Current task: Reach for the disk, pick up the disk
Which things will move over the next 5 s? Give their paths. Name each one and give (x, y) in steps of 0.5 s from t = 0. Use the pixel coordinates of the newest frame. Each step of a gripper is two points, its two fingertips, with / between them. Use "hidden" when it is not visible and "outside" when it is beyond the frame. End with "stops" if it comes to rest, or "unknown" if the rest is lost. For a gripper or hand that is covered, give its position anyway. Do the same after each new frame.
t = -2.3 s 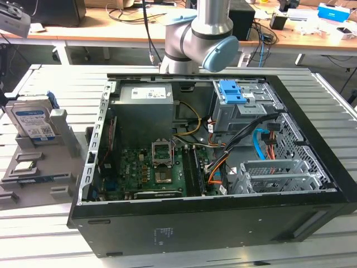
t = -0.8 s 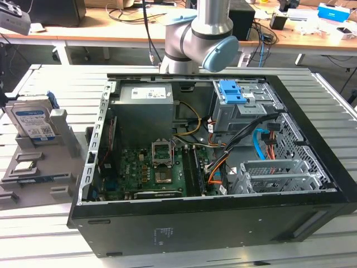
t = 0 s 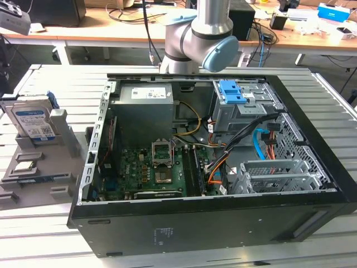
gripper: (4, 97)/outside (5, 95)/outside (8, 91)/outside (12, 86)/outside (15, 86)/(2, 101) (17, 89)/(6, 104) (18, 92)/(8, 107) (20, 96)/(11, 111) (23, 101)/(14, 116) (26, 106)/(18, 121) (26, 107)/(19, 122)

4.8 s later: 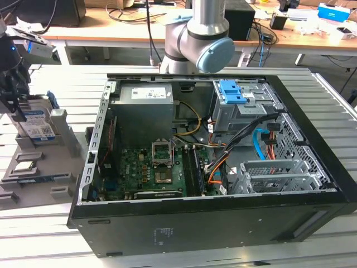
hard disk drive in blue caddy: (35, 120) (35, 120) (35, 120) (35, 120) (35, 120) (34, 119) (34, 117) (32, 114) (31, 111) (30, 110) (30, 108)
gripper: (26, 107)/(19, 122) (26, 108)/(20, 121) (25, 111)/(21, 119) (25, 111)/(21, 119) (25, 111)/(21, 119) (25, 110)/(21, 118) (23, 108)/(19, 115) (22, 105)/(17, 112) (20, 102)/(16, 110) (19, 100)/(15, 108) (18, 98)/(13, 106)

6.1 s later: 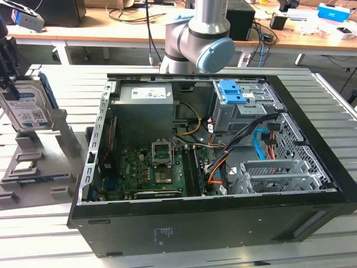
hard disk drive in blue caddy: (28, 104) (27, 102) (26, 101) (25, 98) (24, 95) (22, 91) (20, 87) (19, 84) (17, 81) (15, 77) (14, 72)
gripper: (15, 93)/(11, 101) (14, 91)/(9, 99) (13, 89)/(8, 97) (12, 87)/(7, 95) (10, 84)/(5, 91) (8, 80)/(3, 88) (6, 76)/(0, 84) (4, 72)/outside (1, 68)/outside outside outside

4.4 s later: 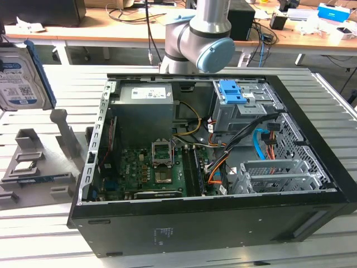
hard disk drive in blue caddy: (16, 78) (14, 73) (11, 67) (8, 60) (5, 54) (3, 48) (1, 42) (0, 40) (8, 39) (19, 39) (28, 40)
gripper: outside outside outside outside outside outside outside outside outside (1, 22)/outside (12, 22)/(6, 29)

